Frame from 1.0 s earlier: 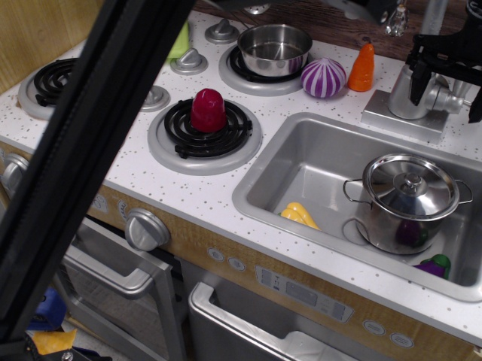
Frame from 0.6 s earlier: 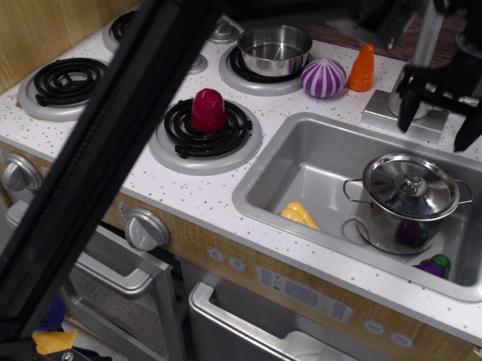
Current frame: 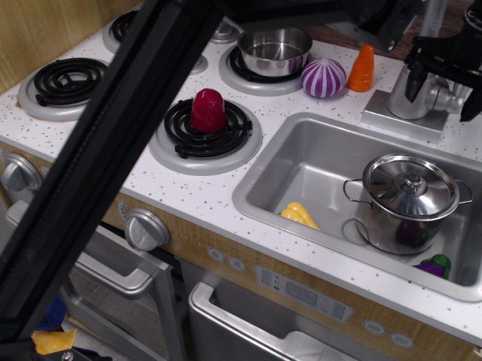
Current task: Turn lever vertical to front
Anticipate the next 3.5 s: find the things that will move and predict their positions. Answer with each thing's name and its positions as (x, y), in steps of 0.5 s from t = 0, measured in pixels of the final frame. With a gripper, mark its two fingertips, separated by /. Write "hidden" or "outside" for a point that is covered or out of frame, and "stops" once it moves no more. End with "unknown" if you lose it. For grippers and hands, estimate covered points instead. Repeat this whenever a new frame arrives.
silver faucet lever: (462, 83) (462, 83) (462, 83) (461, 83) (460, 86) (454, 102) (452, 108) (450, 114)
black robot gripper: (410, 102)/(464, 120) (438, 87)/(480, 103) (444, 80)/(480, 93) (446, 84)/(480, 92) (441, 99)/(471, 107) (435, 119)/(465, 126) (432, 127)/(462, 134) (430, 134)/(459, 141)

